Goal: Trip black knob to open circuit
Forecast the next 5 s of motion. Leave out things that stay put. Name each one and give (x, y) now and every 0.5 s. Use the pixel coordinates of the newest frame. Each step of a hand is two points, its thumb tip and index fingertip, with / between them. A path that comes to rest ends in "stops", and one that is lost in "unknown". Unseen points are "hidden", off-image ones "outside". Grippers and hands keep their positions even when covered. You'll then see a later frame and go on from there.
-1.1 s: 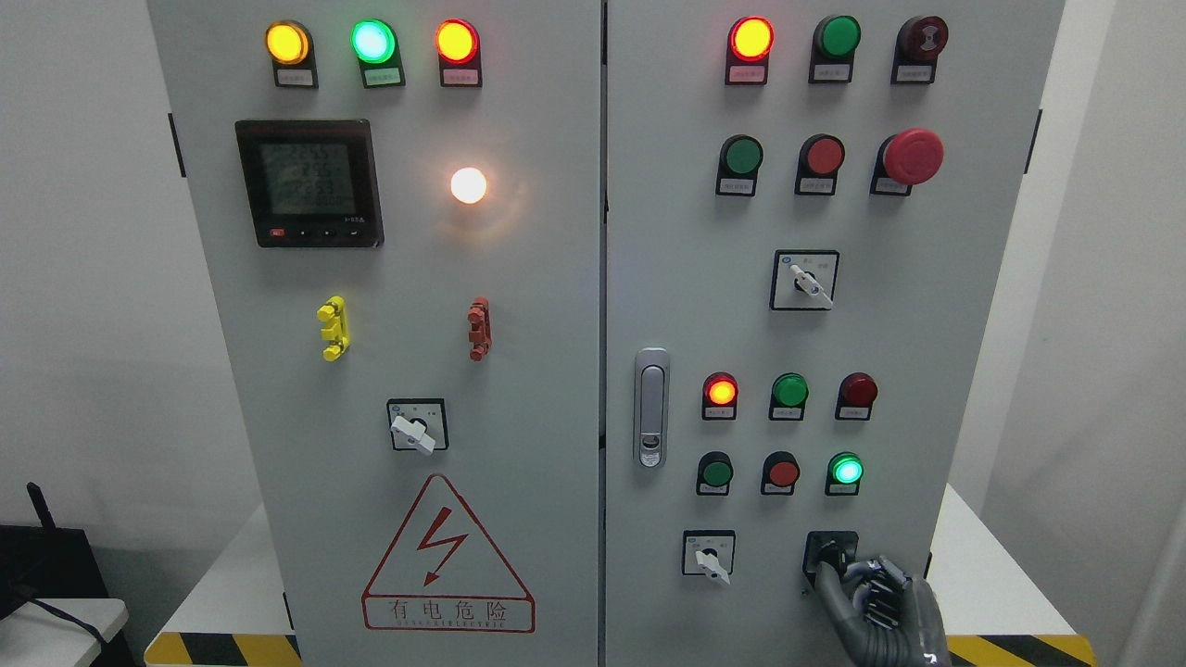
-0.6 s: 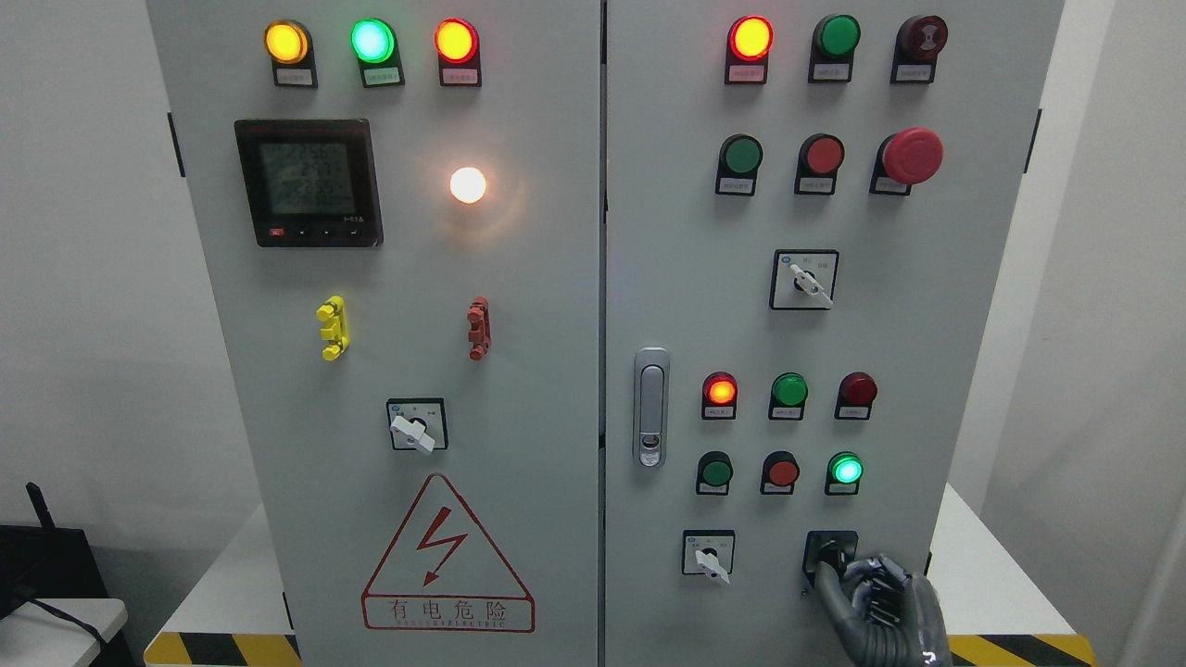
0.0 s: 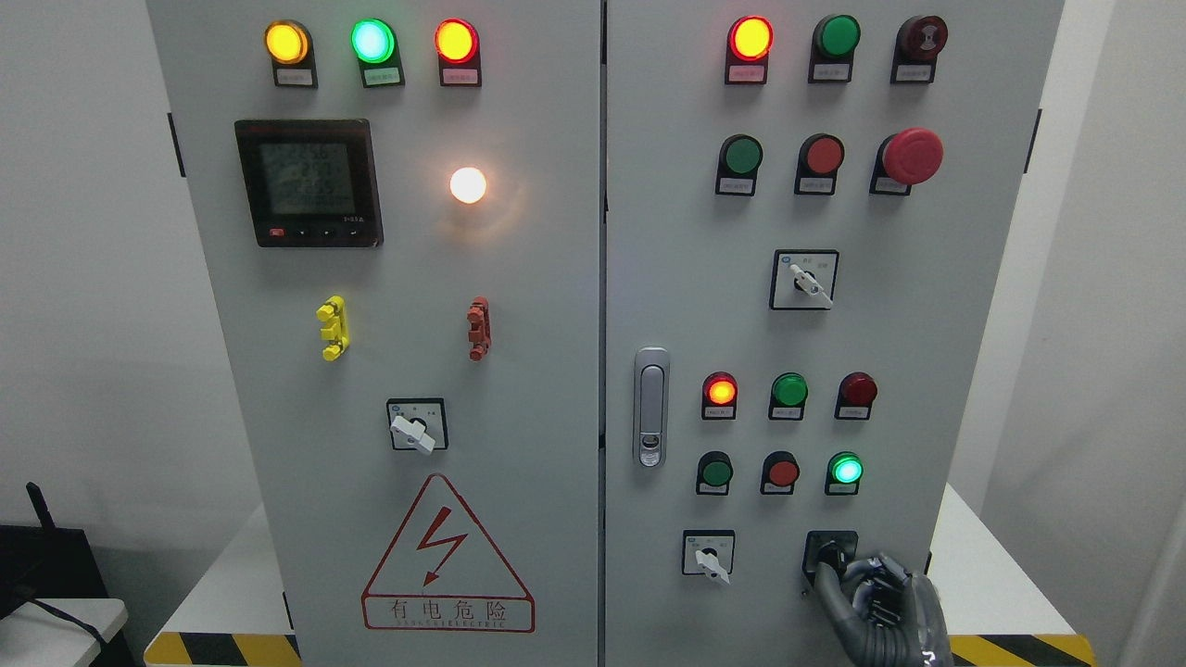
grey robot hand: (823, 565)/(847, 567) (821, 567)/(845, 565) (818, 567)/(842, 565) (815, 569)/(840, 565) (812, 572)/(839, 565) (811, 574)/(838, 565) (812, 573)/(838, 565) (815, 572)/(838, 565) (819, 575)/(839, 565) (824, 584)/(844, 566) (835, 605)/(859, 576)

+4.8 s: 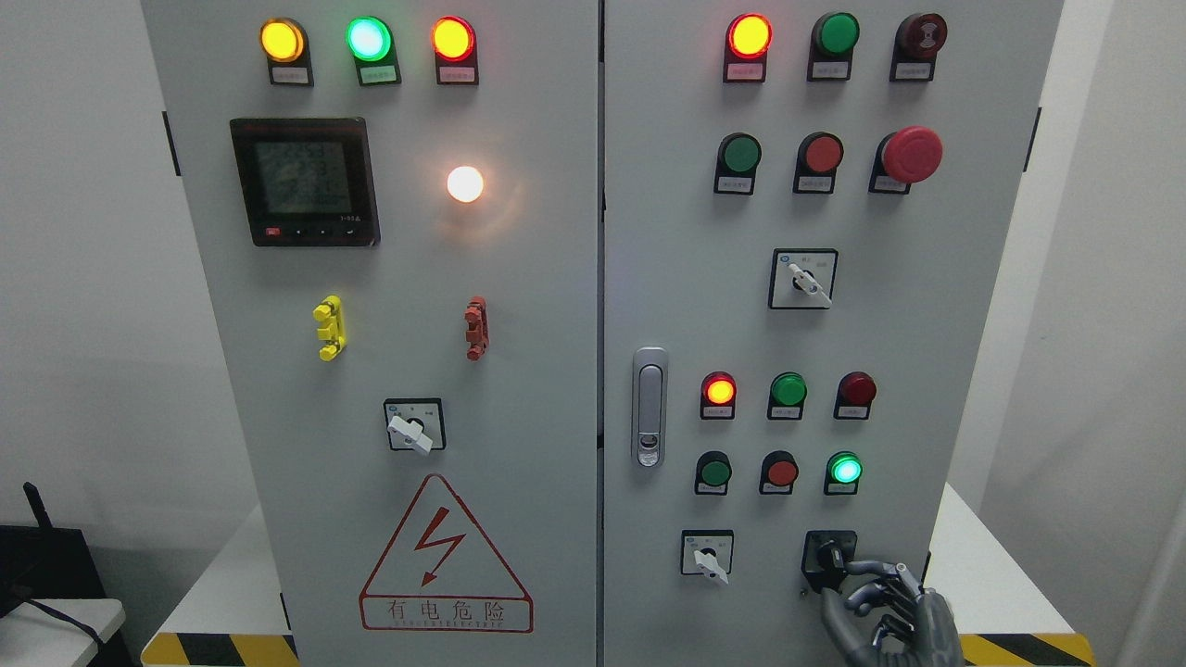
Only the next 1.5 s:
grey robot hand: (827, 591)/(847, 567) (849, 630)/(875, 599) (867, 665)/(891, 652) outside

